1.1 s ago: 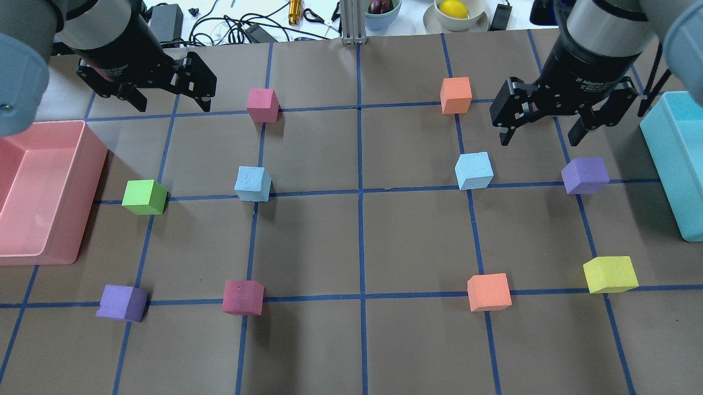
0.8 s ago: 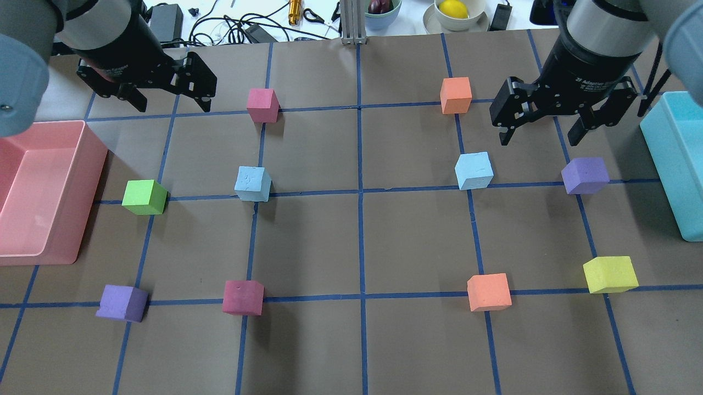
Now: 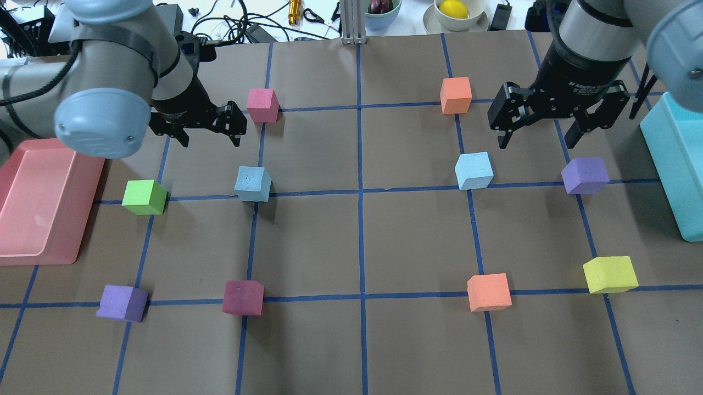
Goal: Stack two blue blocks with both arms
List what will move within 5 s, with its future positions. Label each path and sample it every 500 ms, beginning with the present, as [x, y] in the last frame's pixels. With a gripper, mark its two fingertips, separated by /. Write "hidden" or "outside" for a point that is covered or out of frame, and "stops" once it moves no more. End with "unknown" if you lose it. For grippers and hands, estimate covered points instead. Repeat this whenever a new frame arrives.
light blue block: [253, 183] [253, 183] [253, 183] [253, 183] [254, 182] [253, 177] [252, 170] [250, 163] [250, 159] [250, 158] [279, 170]
light blue block: [473, 170] [473, 170] [473, 170] [473, 170] [475, 171] [446, 185] [410, 202] [375, 218] [362, 229] stops
robot's left gripper: [191, 145]/[237, 144] [219, 157]/[259, 157] [232, 174]/[270, 174] [238, 181]/[271, 181] [245, 181]/[266, 181] [245, 176]/[265, 176] [243, 171]/[264, 171] [241, 160]/[262, 160] [242, 157]/[263, 157] [240, 155]/[262, 155] [254, 158]/[276, 158]
robot's right gripper: [503, 145]/[564, 145] [487, 145]/[540, 143] [470, 147]/[513, 141] [460, 158]/[499, 152] [461, 171]/[491, 166] [464, 171]/[487, 168] [403, 186]/[429, 188] [363, 214]/[387, 216] [351, 227]/[375, 228] [344, 224]/[383, 226] [357, 190]/[399, 195]

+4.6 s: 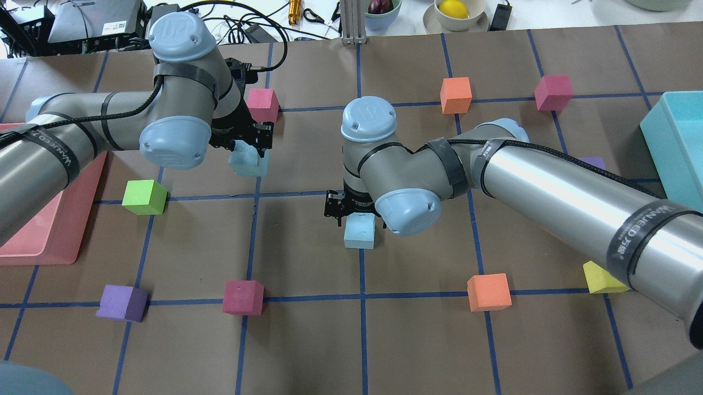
light blue block: [249, 158] [285, 173] [320, 188] [346, 212] [355, 218] stops
robot's left gripper: [240, 155]/[263, 155] [258, 159]/[281, 159] [307, 180]/[331, 178] [335, 209]/[359, 208] [345, 214]/[368, 213] [347, 217]/[370, 215] [344, 219]/[373, 217] [333, 196]/[378, 191] [258, 160]/[307, 161] [188, 128]/[244, 131] [176, 113]/[233, 115]
robot's right gripper: [343, 222]/[384, 224] [365, 180]/[408, 185] [440, 148]/[489, 150] [498, 136]/[557, 135] [502, 143]/[565, 143] stops

